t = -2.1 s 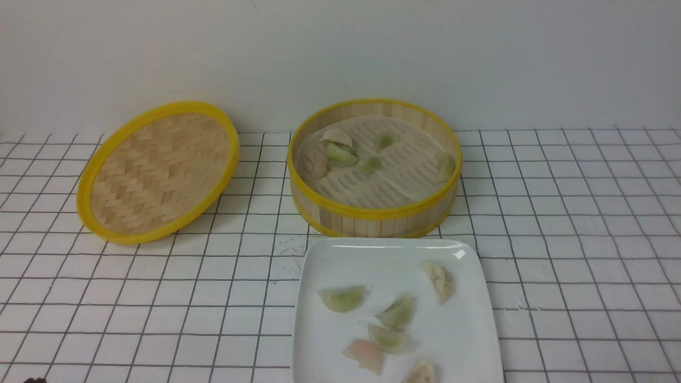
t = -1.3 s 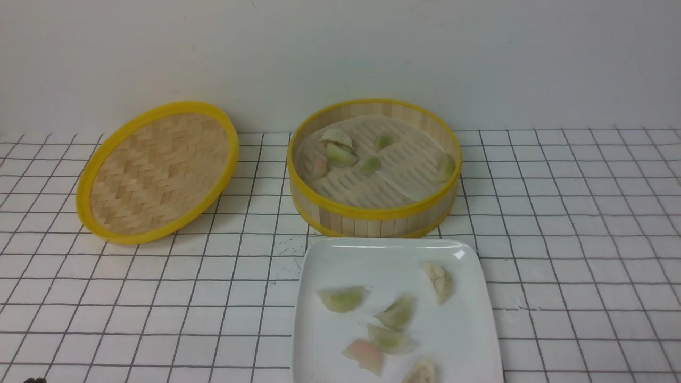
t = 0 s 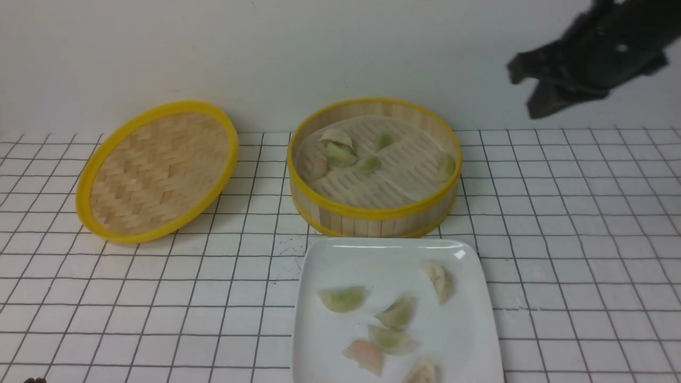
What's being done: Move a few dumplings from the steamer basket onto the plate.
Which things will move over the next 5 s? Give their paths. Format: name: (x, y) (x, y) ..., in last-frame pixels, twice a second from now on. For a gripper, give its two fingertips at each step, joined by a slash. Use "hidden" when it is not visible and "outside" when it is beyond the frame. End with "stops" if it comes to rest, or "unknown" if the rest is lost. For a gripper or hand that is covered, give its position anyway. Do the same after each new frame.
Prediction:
pale green dumpling: (446, 166) (446, 166) (446, 166) (446, 166) (446, 166) (446, 166) (445, 166) (440, 164) (433, 157) (424, 227) (446, 316)
robot's right gripper: (536, 113)/(536, 113) (421, 127)/(427, 126) (422, 156)/(448, 149) (403, 173)/(428, 166) (413, 145)/(438, 138) (422, 160)/(446, 151) (426, 156)/(449, 145) (425, 166)/(448, 154) (432, 157)/(438, 154) (421, 177)/(428, 174) (393, 252)/(426, 242)

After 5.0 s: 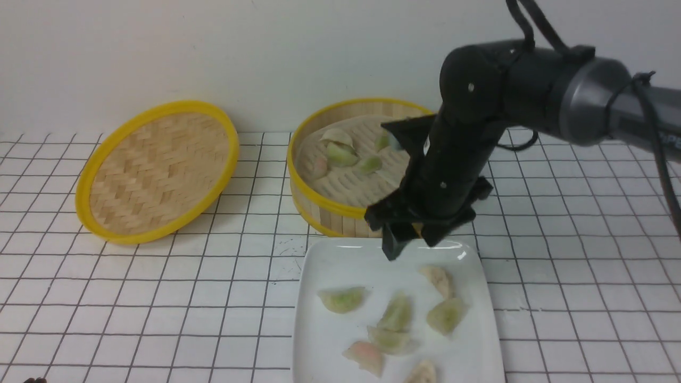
green dumpling: (368, 166) (368, 166) (368, 166) hidden hidden hidden (421, 292) (415, 330) stops
robot's right gripper: (393, 252)/(426, 242) (384, 128)/(416, 115) (369, 154)/(396, 141) (347, 157)/(373, 144) (362, 155)/(380, 145) (416, 140)/(442, 132) (405, 286)/(437, 275) (457, 201)/(470, 198) outside outside outside

